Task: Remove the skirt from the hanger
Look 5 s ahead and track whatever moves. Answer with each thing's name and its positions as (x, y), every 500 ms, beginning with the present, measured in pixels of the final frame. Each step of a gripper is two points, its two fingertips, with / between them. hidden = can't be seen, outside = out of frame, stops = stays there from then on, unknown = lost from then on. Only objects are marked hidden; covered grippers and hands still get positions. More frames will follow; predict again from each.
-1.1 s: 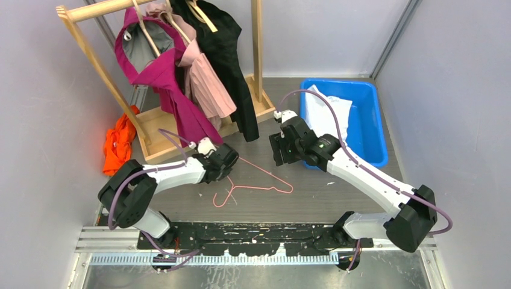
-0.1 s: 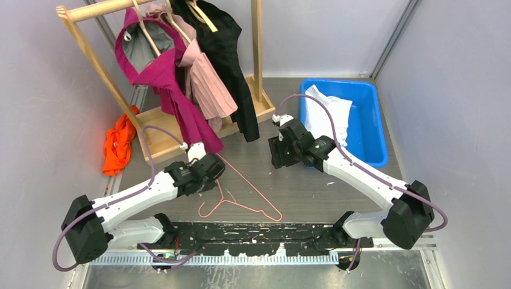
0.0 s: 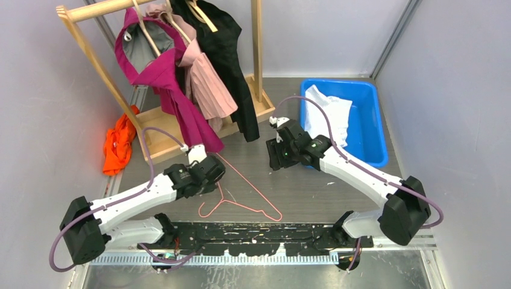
pink wire hanger: (237, 193) (239, 192) (241, 190) (243, 189) (245, 187) (246, 186) (248, 184) (250, 183) (252, 181) (254, 180) (256, 178)
robot's left gripper: (208, 185)/(209, 184) (201, 191)/(206, 189) (200, 193)/(205, 190) (199, 193)/(204, 190) (198, 193)/(203, 191) (197, 194)/(202, 192) (197, 194)/(202, 192) (197, 193)/(201, 191) (198, 190)/(203, 188) (205, 185)/(209, 183) (208, 185)/(212, 183)
robot's right gripper: (271, 166)/(283, 161) (257, 186)/(266, 180) (255, 193)/(263, 188) (254, 191)/(263, 186) (252, 188)/(260, 182) (251, 187)/(259, 182) (252, 187)/(252, 187) (254, 185)/(254, 185) (269, 173)/(269, 173) (271, 157)/(271, 157) (270, 163)/(285, 156)

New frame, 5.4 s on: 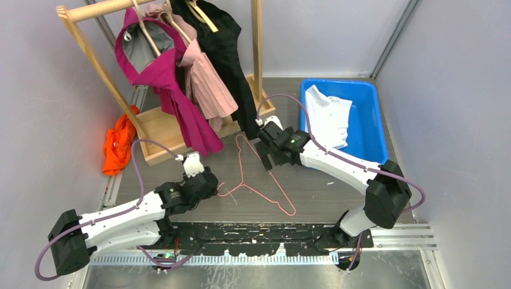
pink wire hanger: (257, 177) (258, 178) (259, 179) (260, 179) (261, 180) (262, 181) (263, 182) stops
robot's left gripper: (205, 185)/(215, 183) (193, 171)/(217, 169) (193, 169)/(217, 167) (191, 170)/(216, 167) (189, 175)/(213, 170) (185, 178)/(209, 173) (182, 180)/(206, 174) (182, 181)/(206, 175) (182, 180)/(206, 174) stops
robot's right gripper: (271, 162)/(293, 152) (272, 150)/(294, 142) (256, 173)/(276, 162) (254, 189)/(272, 177) (248, 196)/(265, 184) (247, 193)/(262, 183) (251, 188)/(251, 188) (252, 188)/(252, 188) (259, 182)/(259, 182) (259, 180)/(264, 177) (260, 198)/(269, 193)

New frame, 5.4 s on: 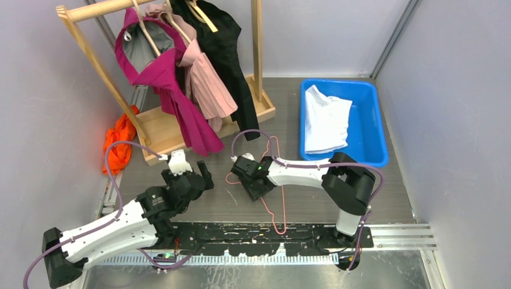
pink wire hanger: (266, 184) (270, 178) (274, 171) (268, 171) (259, 172) (258, 173) (257, 175) (255, 178) (253, 181) stops
robot's left gripper: (186, 179)/(209, 173) (182, 181)/(205, 174) (180, 182)/(203, 175) (181, 181)/(204, 175) (191, 177)/(214, 172) (202, 176)/(224, 172) (200, 177)/(221, 173) (193, 181)/(214, 175) (188, 182)/(208, 176) stops
robot's right gripper: (256, 198)/(263, 193) (258, 191)/(258, 191) (270, 177)/(270, 177) (264, 164)/(264, 164) (268, 153)/(268, 153) (261, 171)/(271, 167) (246, 175)/(255, 171) (241, 175)/(250, 171) (242, 172)/(248, 169) (246, 172)/(246, 172) (255, 170)/(255, 170)

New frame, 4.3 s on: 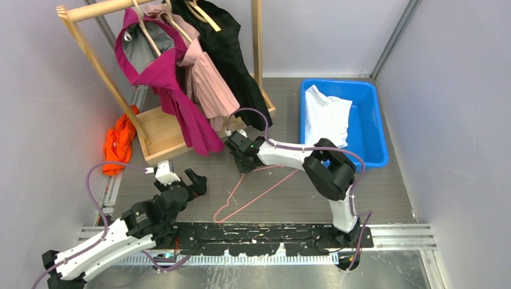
robot's left gripper: (184, 184)/(204, 177) (184, 184)/(206, 178) (187, 180)/(210, 175) (207, 174)/(228, 171) (234, 162)/(256, 164) (234, 171)/(253, 172) (236, 177)/(254, 179) (243, 171)/(259, 174) (244, 171)/(261, 175) (235, 176)/(252, 181) (233, 177)/(250, 183)
robot's right gripper: (246, 172)/(246, 172) (253, 176)/(253, 176) (257, 164)/(257, 164) (259, 163)/(266, 161) (264, 160)/(274, 157) (272, 152)/(282, 150) (275, 151)/(285, 149) (277, 152)/(287, 150) stops

